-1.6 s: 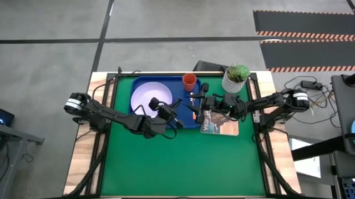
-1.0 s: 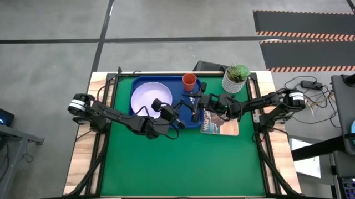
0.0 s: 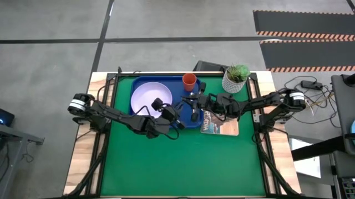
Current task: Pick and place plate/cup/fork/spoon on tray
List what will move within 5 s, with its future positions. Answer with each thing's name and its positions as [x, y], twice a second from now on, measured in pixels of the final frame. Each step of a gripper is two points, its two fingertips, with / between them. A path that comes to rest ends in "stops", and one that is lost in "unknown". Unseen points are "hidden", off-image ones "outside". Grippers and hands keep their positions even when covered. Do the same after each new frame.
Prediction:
fork with orange handle: hidden hidden hidden [184, 104] [184, 103] [184, 103] hidden [184, 103] [187, 107] [192, 107] [192, 107]
robot's left gripper: [180, 102]/[182, 103] [179, 101]/[182, 104] [185, 98]/[189, 102] [189, 93]/[193, 97] [191, 94]/[192, 94] [191, 94]/[191, 94] [187, 93]/[187, 93] [188, 97]/[188, 97] [189, 101]/[189, 101] [193, 103]/[193, 103] [193, 104]/[193, 104]
robot's right gripper: [181, 96]/[181, 96] [188, 92]/[188, 92] [191, 91]/[191, 91] [191, 91]/[191, 91] [191, 89]/[191, 89] [191, 88]/[192, 87] [198, 84]/[202, 80] [213, 87]/[215, 82] [214, 88]/[217, 84] [208, 100]/[209, 94] [195, 96]/[196, 89]

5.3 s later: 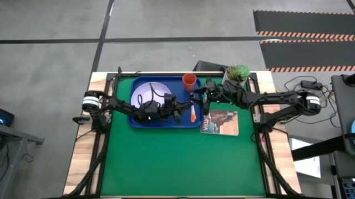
fork with orange handle: [192, 106] [191, 104] [191, 104] [186, 107] [184, 109] [184, 109] [183, 106] [182, 104] [182, 107] [181, 109] [182, 110]
robot's left gripper: [193, 103]/[193, 103] [192, 101]/[192, 101] [191, 101]/[191, 101] [185, 104]/[185, 104] [185, 106]/[185, 106] [185, 107]/[185, 107] [181, 105]/[181, 106] [176, 106]/[177, 108] [166, 102]/[167, 105] stops
robot's right gripper: [189, 97]/[190, 91] [188, 95]/[189, 94] [187, 93]/[187, 93] [183, 97]/[183, 96] [179, 103]/[180, 100] [177, 104]/[177, 104] [176, 101]/[176, 101] [177, 97]/[177, 97] [177, 99]/[177, 99] stops

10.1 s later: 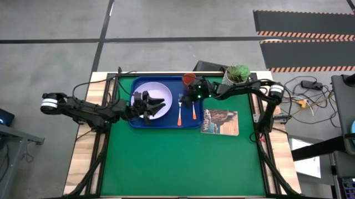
robot's left gripper: [164, 100]/[165, 103] [164, 100]/[165, 104] [157, 95]/[158, 100] [151, 94]/[153, 99] [150, 94]/[151, 99] [150, 94]/[151, 99] [150, 94]/[151, 99] [142, 92]/[143, 97] [136, 91]/[137, 96] stops
robot's right gripper: [179, 100]/[181, 98] [188, 110]/[190, 109] [188, 104]/[190, 103] [191, 105]/[194, 104] [191, 105]/[193, 104] [191, 106]/[192, 105] [188, 105]/[188, 105] [187, 107]/[187, 107] [187, 109]/[188, 109] stops

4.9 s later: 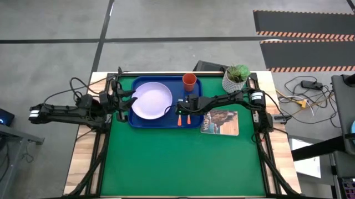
robot's left gripper: [136, 91]/[137, 97] [139, 98]/[139, 104] [145, 119]/[144, 123] [141, 120]/[141, 123] [138, 119]/[137, 122] [140, 120]/[139, 123] [142, 122]/[142, 124] [144, 123]/[143, 126] [145, 124]/[145, 127] stops
robot's right gripper: [186, 109]/[189, 109] [186, 112]/[188, 110] [189, 119]/[189, 118] [208, 110]/[208, 110] [219, 109]/[219, 108] [223, 113]/[223, 113] [231, 124]/[231, 124] [227, 118]/[227, 118] stops

